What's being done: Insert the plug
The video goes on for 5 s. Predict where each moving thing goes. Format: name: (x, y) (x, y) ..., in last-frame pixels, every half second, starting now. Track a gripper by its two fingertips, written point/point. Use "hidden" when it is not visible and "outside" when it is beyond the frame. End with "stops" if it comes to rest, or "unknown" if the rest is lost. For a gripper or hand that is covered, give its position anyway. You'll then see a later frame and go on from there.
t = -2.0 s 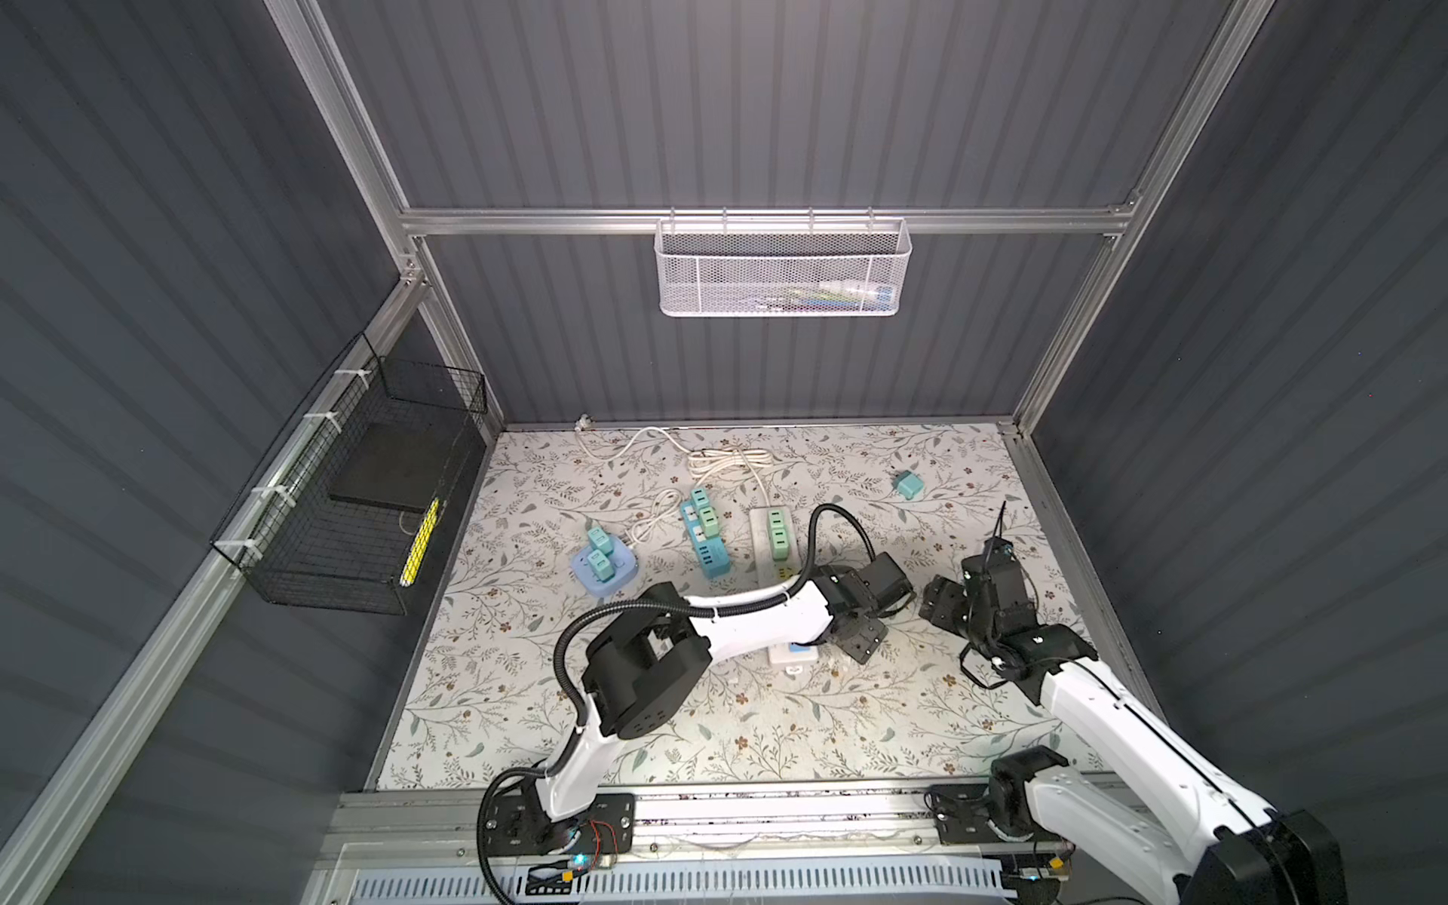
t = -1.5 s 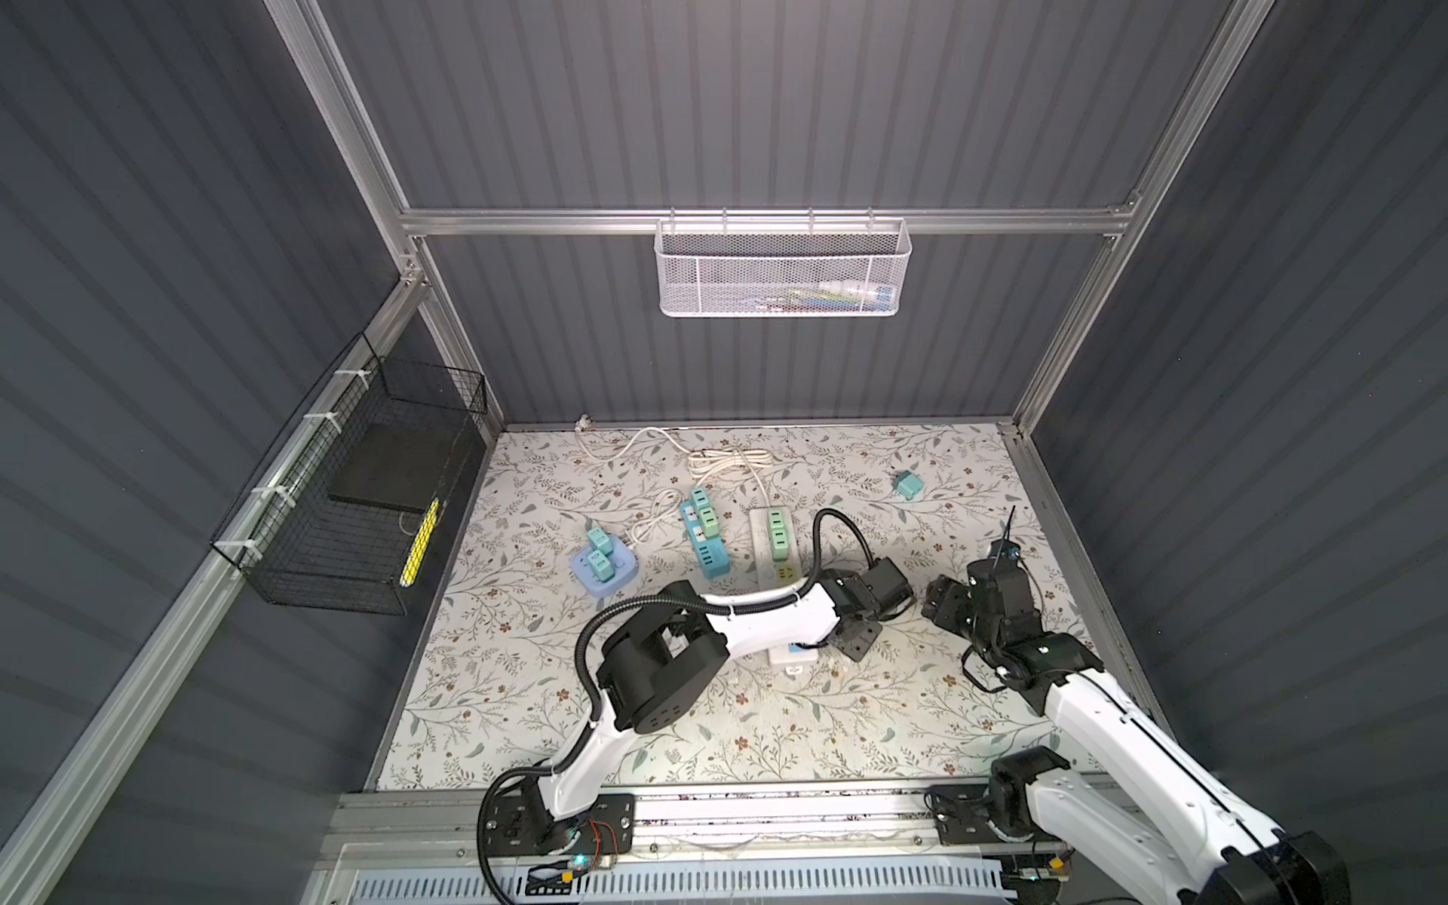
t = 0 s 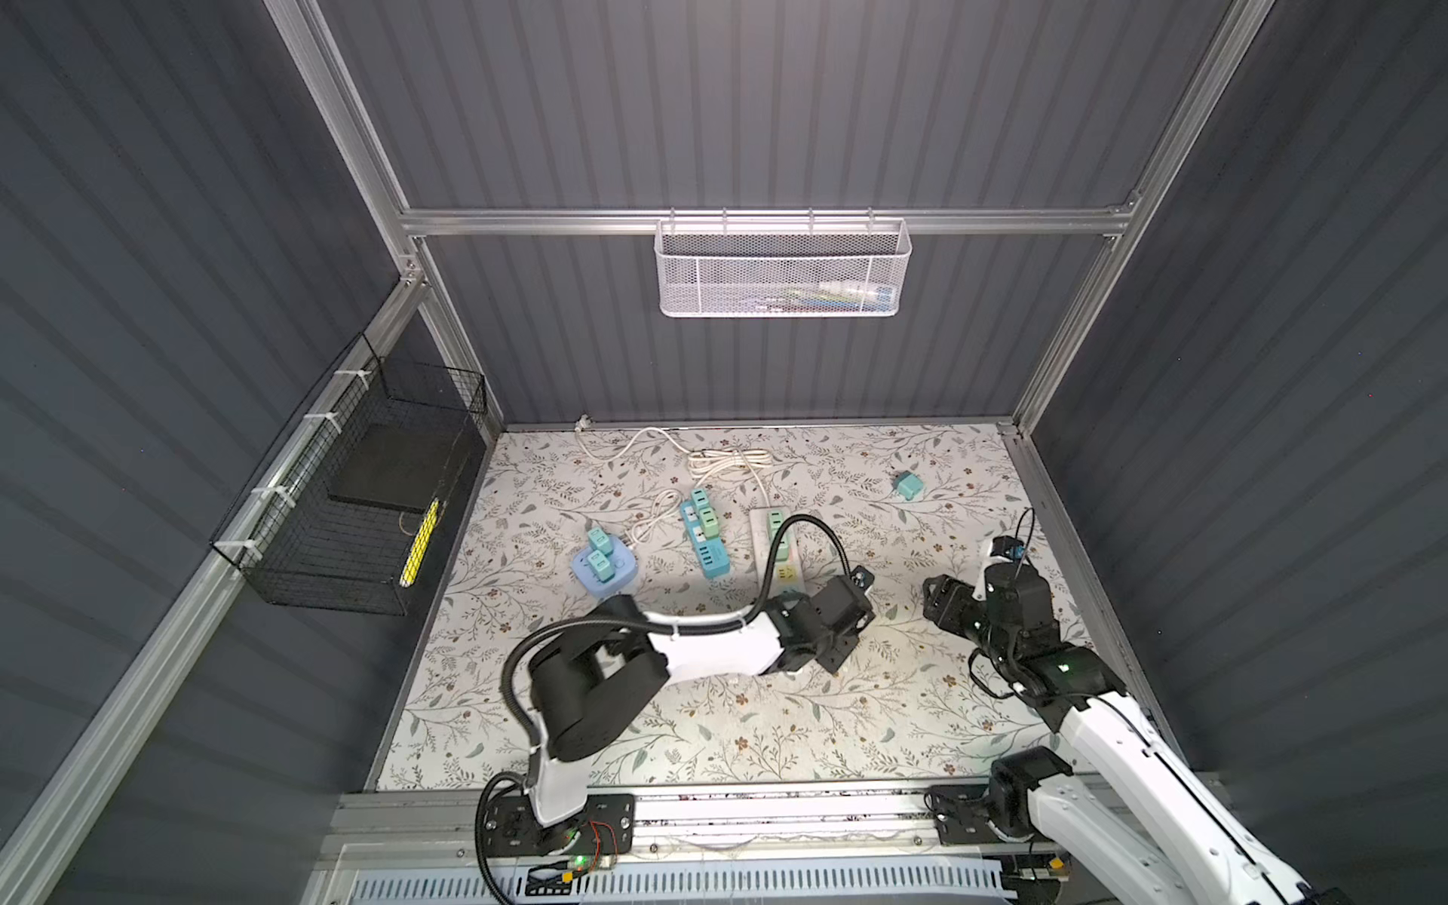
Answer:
teal plug: hidden (851, 599) (850, 595) (835, 585) (814, 577) hidden hidden hidden hidden hidden hidden
robot's left gripper: (828, 622)/(847, 638) (835, 591)/(855, 610) (834, 588)/(853, 608) (820, 583)/(850, 613) (710, 566)/(771, 578) (635, 610)/(691, 594) stops
robot's right gripper: (925, 583)/(963, 598) (867, 577)/(892, 578) (839, 582)/(850, 580) (832, 581)/(841, 579) (812, 564)/(823, 562) (780, 551)/(794, 549) stops

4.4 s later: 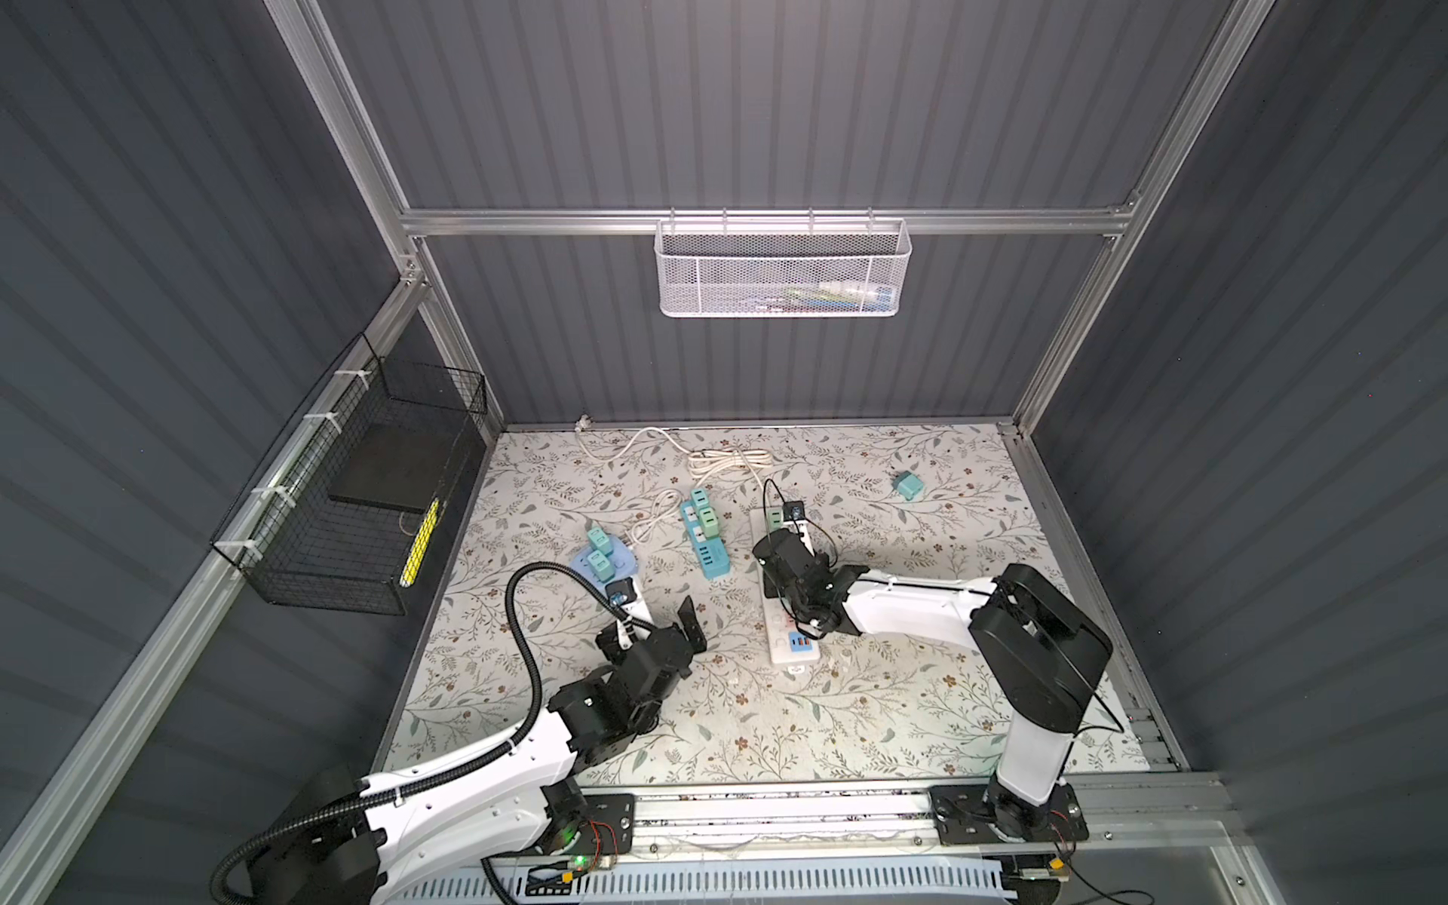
robot's left gripper: (632, 615)/(690, 600) (632, 615)/(689, 600) (634, 606)/(692, 592) (636, 595)/(696, 584) (640, 591)/(701, 580) (645, 587)/(706, 579) stops
robot's right gripper: (777, 557)/(792, 556) (776, 559)/(791, 558) (772, 563)/(802, 559) (780, 543)/(813, 540) (784, 551)/(816, 548) (877, 496)/(918, 509) (903, 471)/(938, 493) (897, 476)/(926, 496) (900, 477)/(926, 493) (896, 484)/(920, 497) (897, 490)/(919, 503)

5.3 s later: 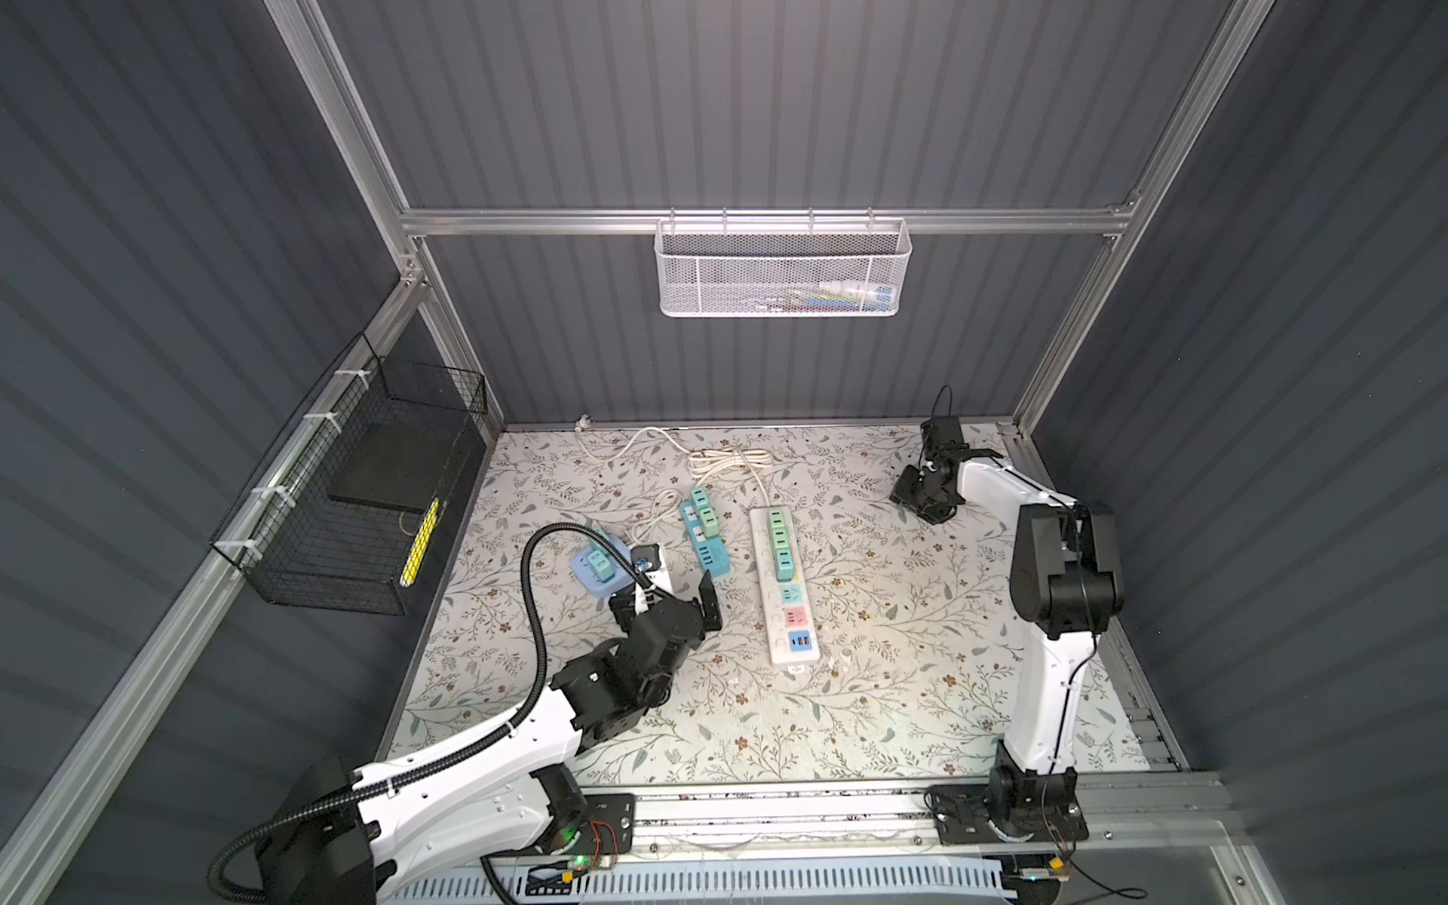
teal plug: hidden hidden hidden (842, 634) (842, 631) (842, 629) hidden hidden hidden (848, 611) (817, 602)
robot's left gripper: (646, 580)/(708, 575) (646, 574)/(709, 571) (681, 562)/(743, 568) (736, 546)/(794, 566) (760, 542)/(813, 570) (796, 564)/(837, 597) (828, 624)/(854, 650) (828, 626)/(853, 649) (834, 629)/(851, 646) (833, 609)/(852, 628) (802, 596)/(822, 614)
robot's right gripper: (891, 499)/(913, 511) (854, 568)/(878, 577) (835, 640)/(863, 645) (844, 642)/(876, 647) (861, 654)/(894, 658) (879, 604)/(915, 612) (922, 600)/(958, 613) (918, 599)/(952, 613) (919, 599)/(954, 612) (911, 597)/(940, 606) (872, 588)/(895, 591)

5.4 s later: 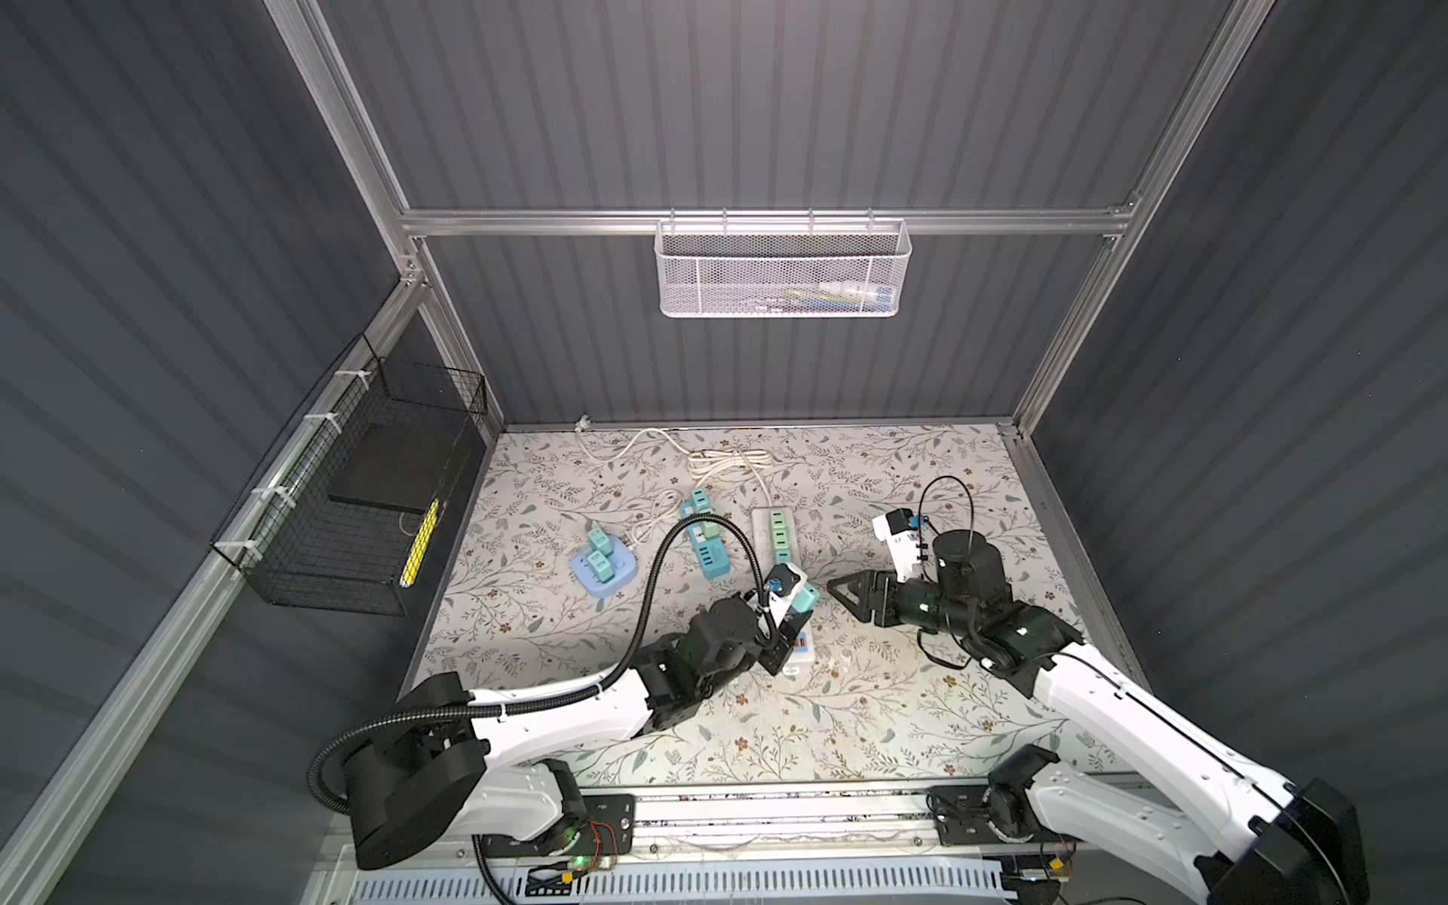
robot's left gripper: (790, 594)/(810, 612) (789, 595)/(809, 614) (780, 589)/(811, 617) (673, 568)/(736, 575) (615, 589)/(679, 576) stops
robot's right gripper: (828, 586)/(847, 584) (795, 590)/(809, 588) (791, 591)/(800, 590) (797, 574)/(810, 573) (788, 591)/(802, 591) (782, 580)/(797, 580) (781, 577)/(796, 577) (780, 577)/(796, 577) (779, 580)/(795, 580) (779, 582)/(794, 582) (796, 574)/(812, 573)

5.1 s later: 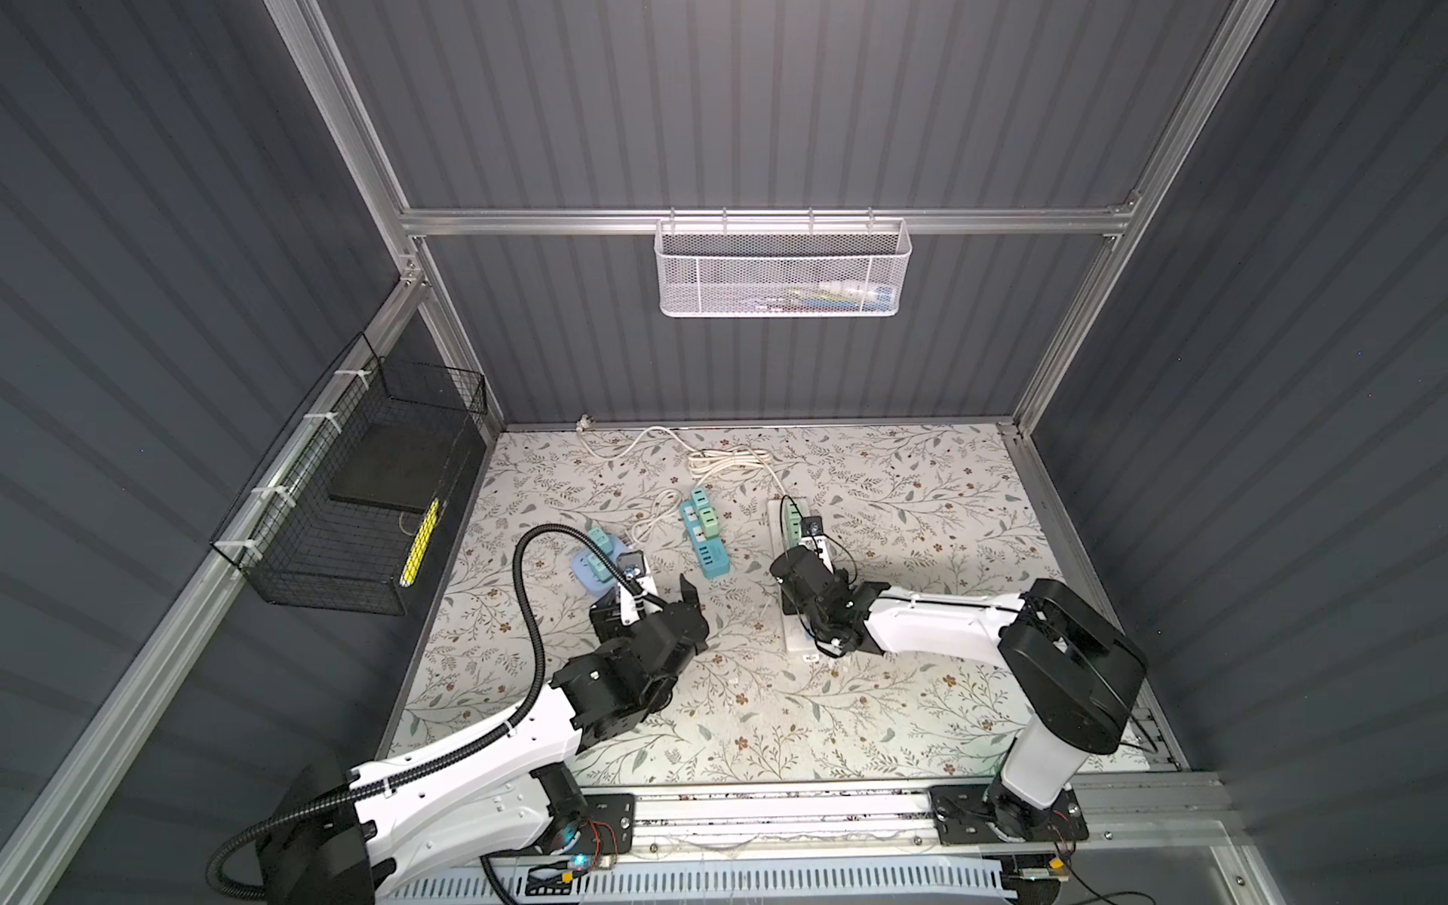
light blue square socket block: (602, 563) (602, 563) (602, 563) (602, 563) (602, 563) (602, 563) (604, 563) (621, 561) (659, 554) (681, 550) (681, 550)
robot's left gripper: (618, 590)/(682, 579) (619, 574)/(685, 564) (621, 574)/(686, 565) (633, 547)/(701, 544) (561, 545)/(620, 523) (556, 551)/(557, 550) (550, 574)/(551, 573) (579, 556)/(580, 555) (642, 546)/(643, 545) (610, 527)/(624, 517) (563, 527)/(619, 509)
robot's right gripper: (794, 574)/(811, 572) (796, 570)/(827, 567) (805, 567)/(835, 564) (811, 544)/(854, 540) (816, 532)/(866, 525) (829, 553)/(879, 545) (843, 560)/(895, 552) (851, 560)/(904, 553) (853, 561)/(908, 554) (864, 555)/(923, 549) (868, 533)/(930, 528)

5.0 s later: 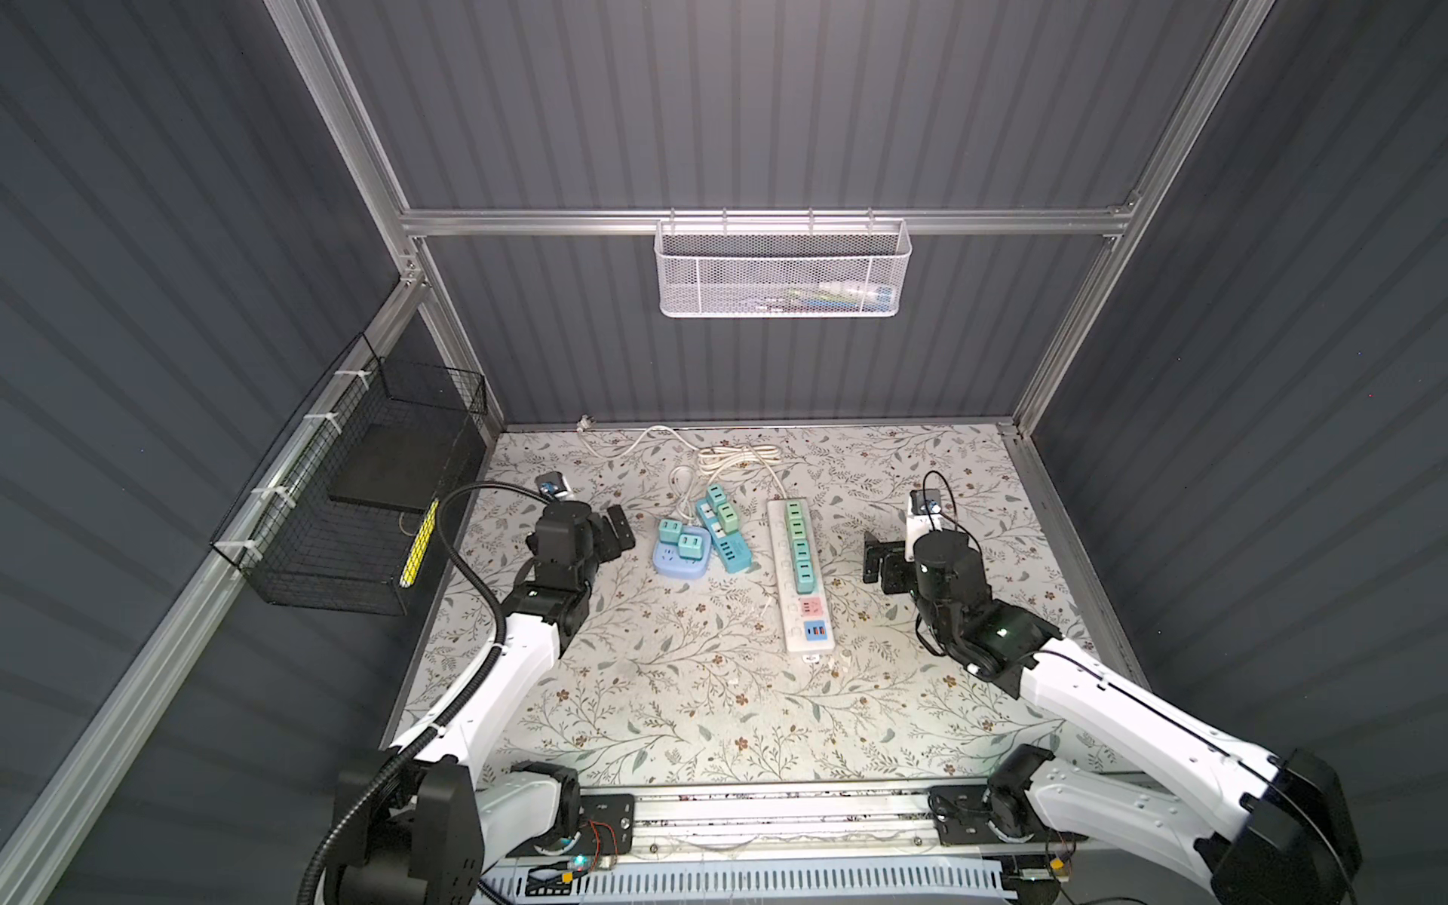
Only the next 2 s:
robot's left gripper: (563, 527)/(619, 509) (555, 576)/(609, 570) (556, 555)/(609, 548) stops
robot's right gripper: (868, 533)/(930, 528) (925, 522)/(985, 520) (931, 545)/(989, 543) (933, 546)/(989, 547) (950, 532)/(1008, 542)

